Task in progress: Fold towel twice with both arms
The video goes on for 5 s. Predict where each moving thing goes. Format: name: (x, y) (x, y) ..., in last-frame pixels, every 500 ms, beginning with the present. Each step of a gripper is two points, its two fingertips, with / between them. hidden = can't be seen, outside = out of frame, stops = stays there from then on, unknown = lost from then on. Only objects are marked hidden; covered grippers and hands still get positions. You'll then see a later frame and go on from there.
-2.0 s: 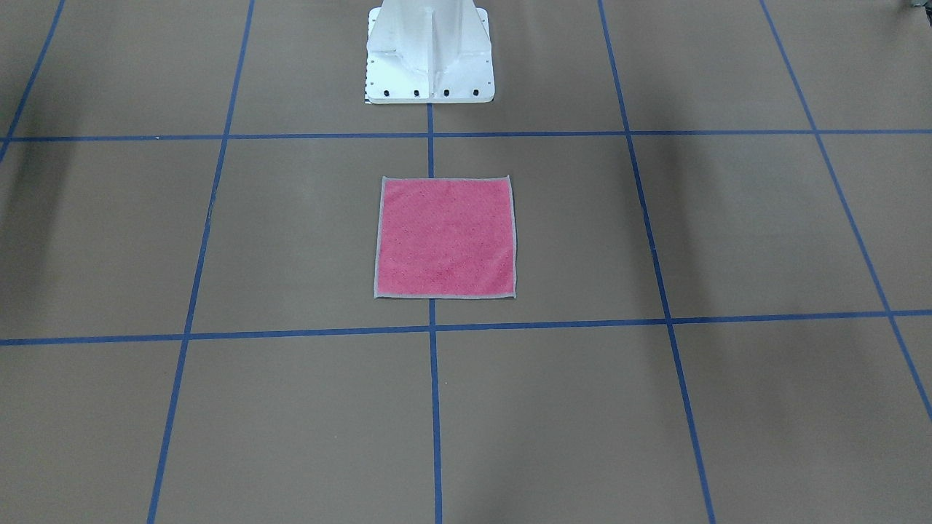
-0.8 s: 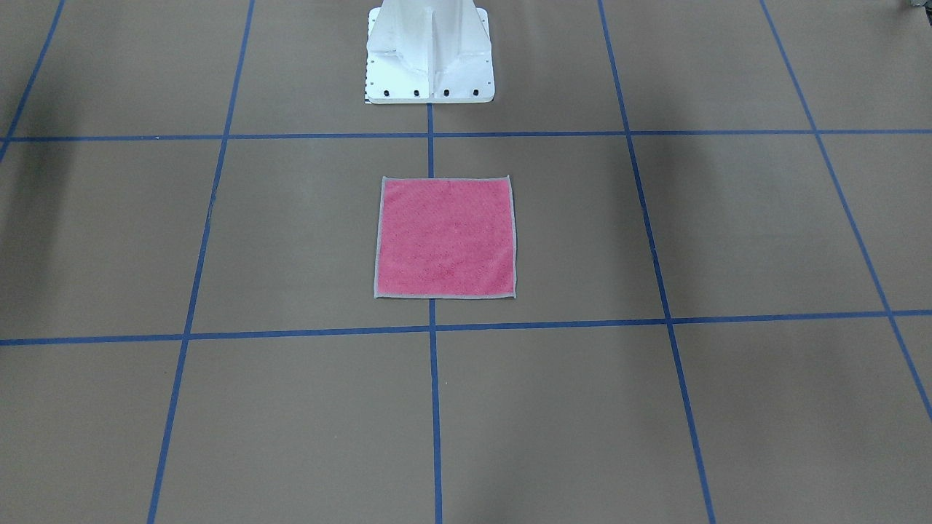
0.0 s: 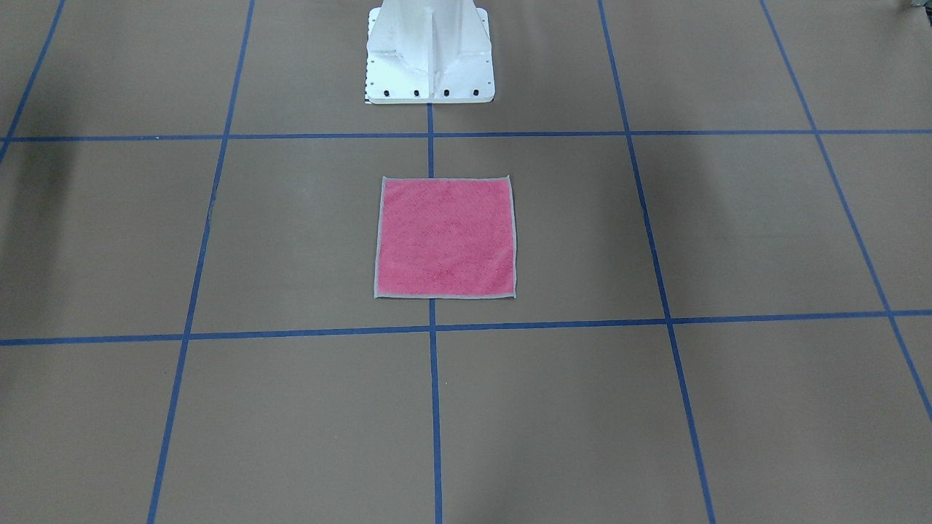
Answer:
robot's left gripper: outside outside/(904, 228) (819, 257)/(764, 235) (698, 255)/(652, 241) (599, 229)/(560, 221) (543, 203)/(506, 196) (516, 189)/(489, 184) (510, 187)/(493, 185) stops
robot's right gripper: outside outside outside (82, 255)/(31, 265) (185, 250)/(149, 251) (264, 229)/(231, 228) (299, 207)/(267, 207) (309, 199)/(277, 200) stops

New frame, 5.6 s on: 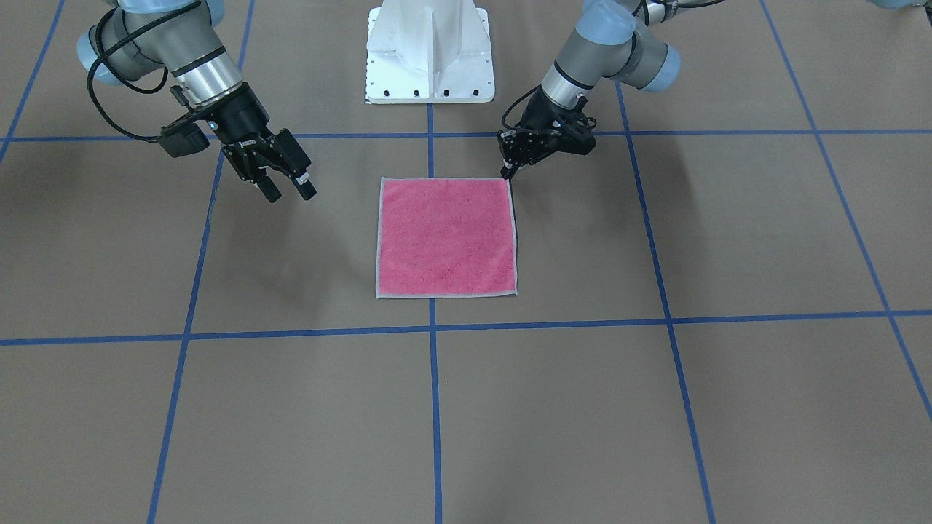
robot's right gripper: (311, 198)/(279, 200) (315, 196)/(283, 198) (337, 196)/(308, 196) (379, 189)/(352, 184) (387, 189)/(362, 181) (396, 182)/(372, 174) (394, 182)/(372, 173) (392, 182)/(375, 176) (392, 184)/(375, 177) (392, 186)/(378, 180) (389, 186)/(384, 184)

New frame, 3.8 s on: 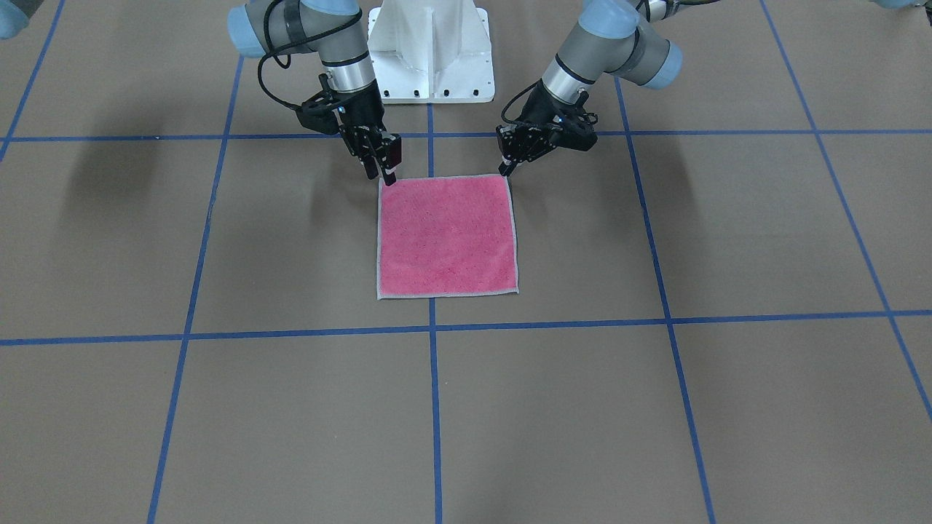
robot's left gripper: (501, 176)/(501, 176) (501, 177)/(501, 177) (502, 177)/(501, 177) (502, 177)/(501, 177) (499, 174)/(499, 174) (494, 160)/(494, 160) (505, 177)/(505, 177) (500, 202)/(500, 202) (501, 232)/(501, 232) (505, 239)/(504, 239) (505, 244)/(504, 245)
robot's right gripper: (391, 183)/(375, 177) (392, 185)/(377, 179) (392, 187)/(379, 182) (387, 185)/(386, 185) (386, 186)/(385, 186) (383, 165)/(383, 165) (377, 165)/(376, 165) (370, 193)/(369, 193) (372, 211)/(372, 211) (376, 220)/(375, 220) (377, 223)/(376, 223)

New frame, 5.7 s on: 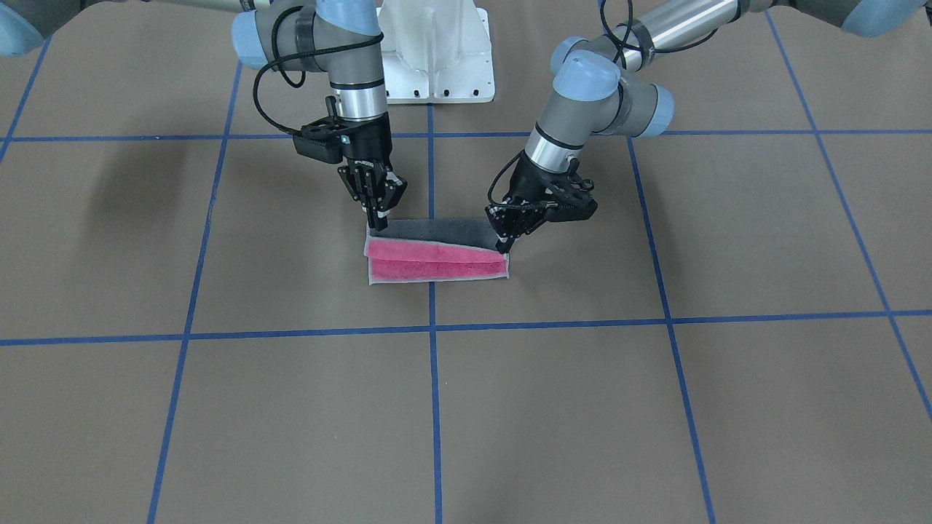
robot's left gripper: (500, 254)/(500, 254) (503, 256)/(501, 256) (531, 258)/(494, 261) (540, 244)/(497, 241) (547, 248)/(503, 243) (538, 246)/(494, 237) (543, 242)/(500, 231) (558, 233)/(517, 227) (537, 227)/(501, 227) (517, 223)/(496, 228) (514, 226)/(496, 231)
robot's right gripper: (379, 228)/(376, 227) (394, 241)/(379, 235) (399, 245)/(363, 234) (367, 254)/(316, 247) (368, 259)/(314, 257) (386, 244)/(329, 251) (352, 252)/(294, 262) (266, 270)/(201, 278) (231, 274)/(163, 284) stops

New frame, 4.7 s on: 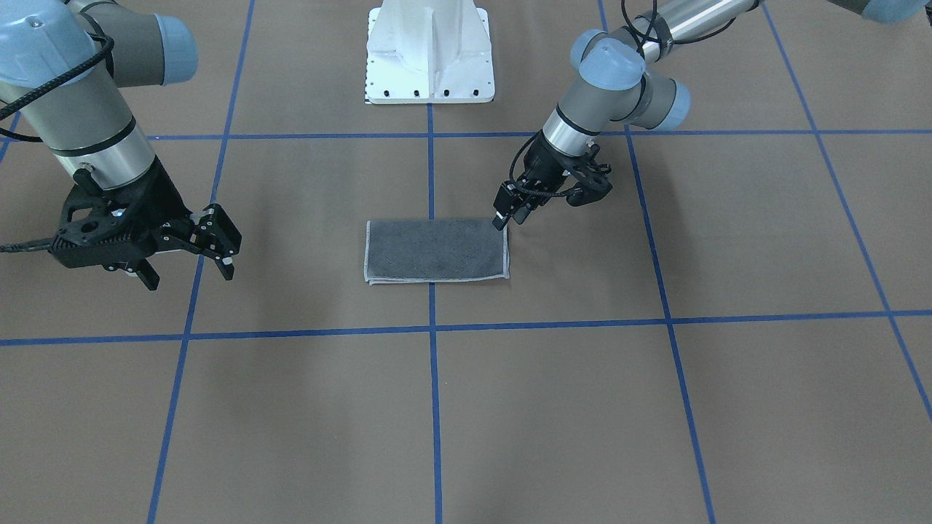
pink and grey towel: (437, 250) (437, 250) (437, 250) (435, 250) (433, 250) (430, 250) (427, 247) (424, 243) (419, 240) (409, 245) (401, 251)
robot's left gripper: (515, 224)/(496, 230) (513, 224)/(495, 229) (506, 226)/(488, 231) (505, 230)/(492, 234) (501, 231)/(498, 232) (491, 226)/(490, 226) (472, 201)/(471, 201) (462, 189)/(461, 189) (440, 190)/(440, 190) (417, 201)/(416, 201) (399, 216)/(398, 216)

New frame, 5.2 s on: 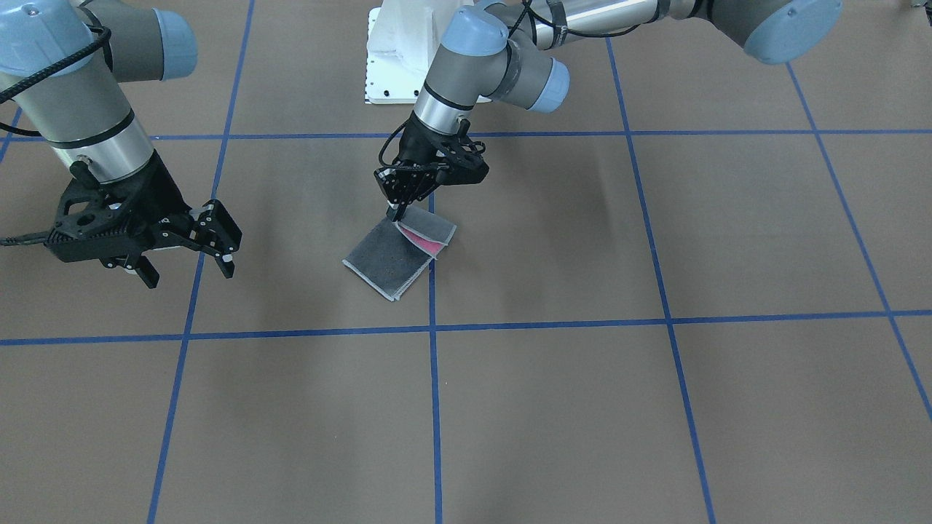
robot's left gripper: (391, 222)/(390, 222) (374, 240)/(373, 240) (370, 262)/(370, 262) (363, 269)/(362, 269) (359, 270)/(358, 271) (371, 263)/(338, 269) (381, 254)/(329, 260) (460, 233)/(400, 238) (632, 217)/(565, 216) (843, 233)/(766, 224) outside
robot's right gripper: (230, 273)/(160, 282) (228, 272)/(160, 281) (228, 270)/(159, 279) (229, 270)/(160, 279) (229, 270)/(160, 279) (230, 270)/(161, 279) (222, 273)/(153, 281) (162, 286)/(87, 291) (34, 279)/outside outside outside

